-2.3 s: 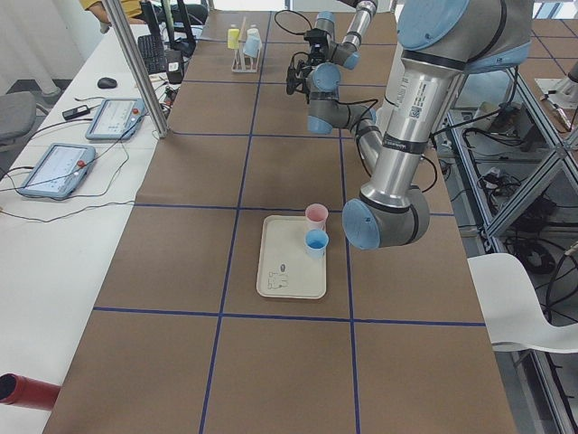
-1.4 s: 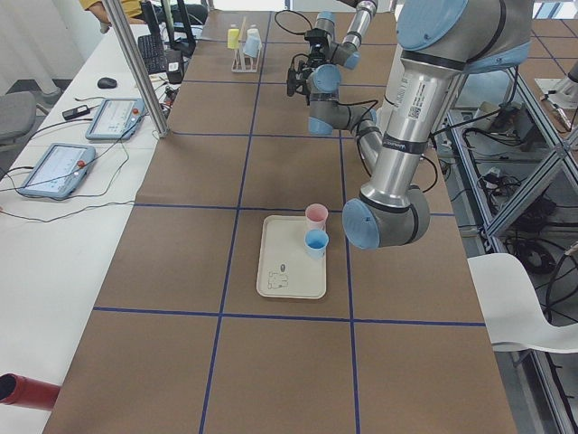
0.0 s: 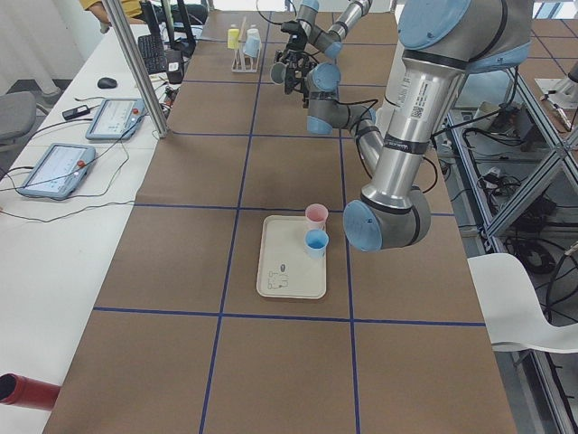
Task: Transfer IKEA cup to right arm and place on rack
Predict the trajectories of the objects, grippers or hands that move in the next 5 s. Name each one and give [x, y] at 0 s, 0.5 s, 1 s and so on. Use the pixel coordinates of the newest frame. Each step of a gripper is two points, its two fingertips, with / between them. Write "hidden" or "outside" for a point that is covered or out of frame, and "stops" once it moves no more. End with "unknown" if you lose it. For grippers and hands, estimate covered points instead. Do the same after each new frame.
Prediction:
grey cup: [280, 72] [258, 49] [247, 20] [240, 2] [237, 2] [235, 8] [234, 14] [234, 19] [233, 22] [233, 25] [232, 28]
robot's left gripper: [305, 99]/[307, 75] [302, 105]/[304, 81] [294, 117]/[297, 94] stops
robot's right gripper: [294, 80]/[280, 77] [266, 49]/[254, 45] [253, 22]/[242, 15] outside outside [240, 2]/[231, 2] [240, 4]/[231, 5] [239, 7]/[230, 9] [239, 9]/[230, 12] stops

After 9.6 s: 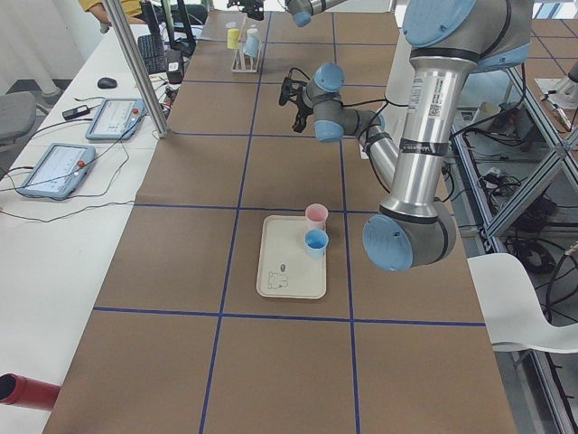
blue cup: [316, 243] [316, 243] [316, 243] [316, 243] [316, 243] [316, 243] [316, 243] [316, 243] [315, 242] [307, 233] [299, 223]
robot's left gripper: [294, 130]/[299, 108] [282, 159]/[292, 139] [276, 186]/[290, 168] [284, 206]/[297, 187] [290, 231]/[301, 211] [308, 249]/[319, 228] [316, 260]/[327, 238] [308, 259]/[318, 238] [307, 257]/[315, 241] [305, 251]/[306, 250] [291, 249]/[291, 249]
robot's right gripper: [245, 13]/[231, 8] [259, 21]/[243, 10] [272, 28]/[257, 16] [284, 43]/[269, 34] [287, 47]/[272, 39] [288, 48]/[273, 40] [288, 48]/[273, 40] [288, 48]/[273, 41] [289, 49]/[274, 41] [290, 51]/[274, 44] [290, 59]/[274, 52]

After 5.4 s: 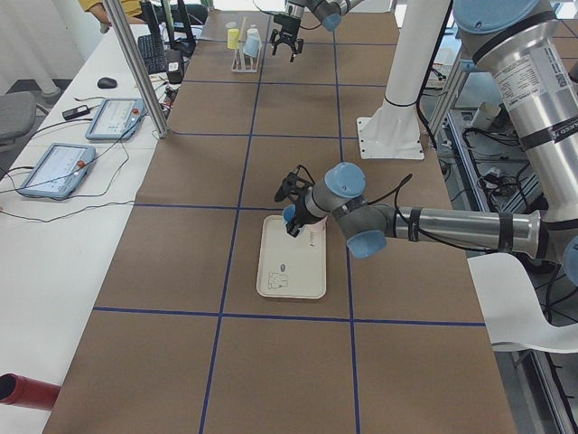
blue cup: [294, 216] [292, 151] [293, 112] [298, 92] [302, 73] [307, 74] [311, 75] [313, 78] stops
robot's left gripper: [290, 218]/[290, 217] [290, 154]/[290, 153] [294, 111]/[294, 110] [300, 89]/[301, 89] [302, 87]/[302, 86] [308, 87]/[308, 86] [315, 88]/[315, 88] [317, 93]/[318, 92] stops
robot's right gripper: [293, 63]/[277, 57] [304, 73]/[286, 69] [310, 90]/[292, 85] [319, 93]/[299, 89] [325, 92]/[305, 88] [328, 93]/[307, 89] [328, 92]/[308, 88] stops

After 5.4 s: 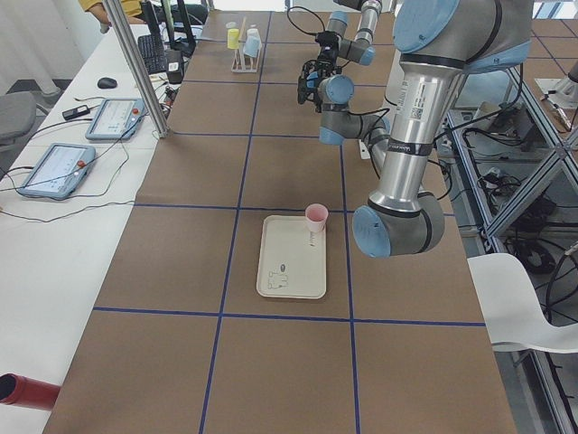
blue cup: [314, 80] [297, 64] [279, 48] [261, 32] [261, 22] [263, 12] [261, 11] [257, 15] [254, 18] stops
robot's left gripper: [314, 104]/[316, 83] [299, 127]/[304, 103] [290, 149]/[297, 126] [288, 155]/[297, 132] [277, 172]/[290, 151] stops
robot's right gripper: [325, 90]/[310, 87] [307, 83]/[293, 78] [285, 64]/[273, 57] [272, 39]/[259, 31] [273, 13]/[261, 8] [272, 4]/[260, 3] [268, 3]/[257, 5] [262, 8]/[252, 11] [260, 10]/[249, 13] stops

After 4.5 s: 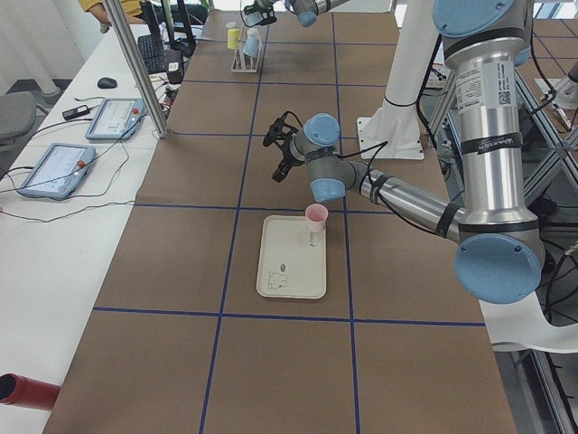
robot's left gripper: [276, 175]/[289, 154] [276, 176]/[289, 155] [276, 176]/[289, 154] [276, 175]/[289, 153] [276, 174]/[289, 153] [276, 175]/[289, 154] [276, 183]/[288, 161] [279, 203]/[290, 181] [291, 221]/[299, 200] [305, 228]/[312, 207] [309, 224]/[311, 217]
robot's right gripper: [260, 11]/[249, 14] [260, 14]/[250, 17] [260, 15]/[250, 18] [260, 18]/[246, 21] [256, 17]/[242, 19] [258, 20]/[243, 18] [268, 32]/[251, 24] [281, 42]/[265, 35] stops

